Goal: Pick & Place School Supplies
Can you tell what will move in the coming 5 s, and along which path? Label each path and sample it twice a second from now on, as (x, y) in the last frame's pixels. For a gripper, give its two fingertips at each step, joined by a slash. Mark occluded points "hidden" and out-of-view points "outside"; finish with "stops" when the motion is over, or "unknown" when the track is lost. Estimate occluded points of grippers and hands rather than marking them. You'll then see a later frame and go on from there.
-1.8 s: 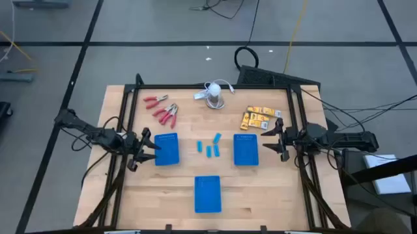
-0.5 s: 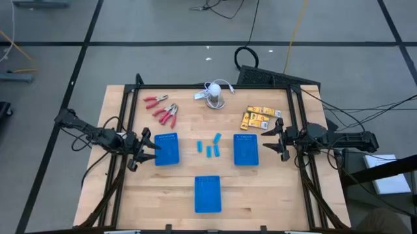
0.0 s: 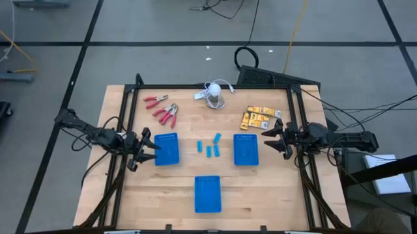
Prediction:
yellow glue stick pack: (272, 112) (272, 112) (272, 112) (272, 112) (272, 112) (272, 112) (271, 112) (269, 112) (266, 112) (253, 122) (245, 134)
robot's right gripper: (262, 143)/(260, 136) (261, 124)/(265, 116) (267, 115)/(274, 107) (268, 116)/(274, 108) (269, 118)/(273, 110) (270, 118)/(272, 113) (270, 117)/(272, 113) (271, 112)/(274, 108) (262, 111)/(264, 106) (245, 122)/(246, 117) (241, 138)/(242, 132)

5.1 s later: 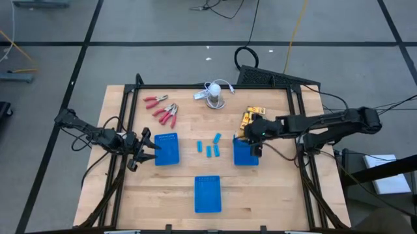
yellow glue stick pack: (244, 136) (244, 142) (246, 143) (246, 143) (246, 143) (246, 143) (245, 147) stops
robot's right gripper: (243, 141)/(243, 135) (244, 147)/(244, 141) (246, 147)/(246, 142) (247, 148)/(247, 142) (247, 148)/(247, 142) (247, 148)/(247, 142) (246, 149)/(247, 141) (246, 147)/(247, 139) (253, 128)/(256, 121) (262, 127)/(266, 120) (260, 131)/(262, 124)

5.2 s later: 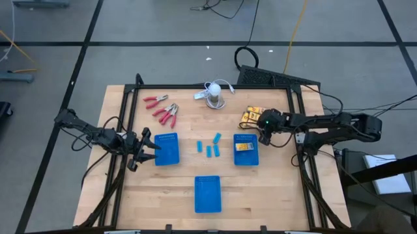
yellow glue stick pack: (258, 124) (258, 124) (257, 124) (255, 122) (255, 121) (256, 125) (253, 133) (246, 141) (245, 144) (243, 148) (244, 151)
robot's right gripper: (260, 132)/(263, 125) (261, 131)/(263, 126) (259, 130)/(262, 125) (258, 128)/(260, 124) (256, 124)/(258, 120) (253, 131)/(255, 126) (252, 137)/(253, 132) (249, 148)/(249, 143) (248, 151)/(248, 144) (249, 152)/(249, 146) (250, 157)/(250, 151)

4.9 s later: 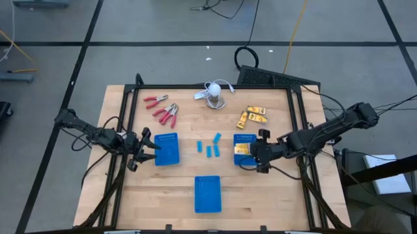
yellow glue stick pack: (244, 150) (245, 153) (245, 155) (245, 156) stops
robot's right gripper: (250, 155)/(251, 149) (251, 158)/(251, 152) (250, 162)/(250, 156) (250, 162)/(251, 156) (250, 162)/(251, 156) (250, 162)/(251, 156) (250, 161)/(250, 156) (250, 163)/(250, 155) (250, 163)/(250, 154) (248, 152)/(250, 144) (247, 140)/(250, 132)

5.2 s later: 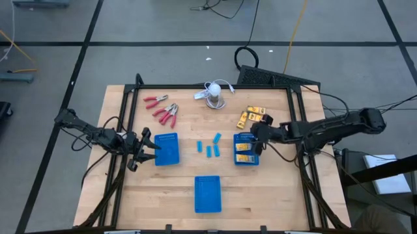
robot's right gripper: (247, 137)/(251, 129) (249, 128)/(253, 121) (252, 120)/(257, 114) (258, 116)/(264, 111) (262, 119)/(266, 113) (260, 122)/(265, 116) (260, 122)/(265, 115) (259, 127)/(264, 122) (257, 123)/(262, 117) (256, 124)/(261, 118) (254, 121)/(258, 117)

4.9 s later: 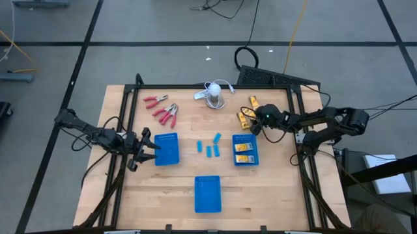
yellow glue stick pack: (251, 114) (251, 114) (253, 109) (250, 113) (247, 119) (242, 128) (242, 138) (243, 142) stops
robot's right gripper: (255, 122)/(259, 118) (253, 119)/(256, 114) (252, 114)/(256, 109) (251, 113)/(255, 109) (246, 120)/(249, 115) (243, 132)/(244, 127) (242, 143)/(243, 137) (244, 146)/(244, 140) stops

